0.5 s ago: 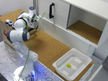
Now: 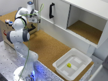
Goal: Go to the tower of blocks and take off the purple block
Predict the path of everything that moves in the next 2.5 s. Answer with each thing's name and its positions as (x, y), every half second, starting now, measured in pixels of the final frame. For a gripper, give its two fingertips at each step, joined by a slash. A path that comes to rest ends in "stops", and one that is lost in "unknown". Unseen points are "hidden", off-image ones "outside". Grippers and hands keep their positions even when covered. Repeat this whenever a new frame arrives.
gripper: (35, 20)/(29, 19) (32, 15)/(27, 16) (30, 12)/(25, 14) (26, 12)/(23, 15) (25, 14)/(22, 16) (25, 15)/(22, 18)

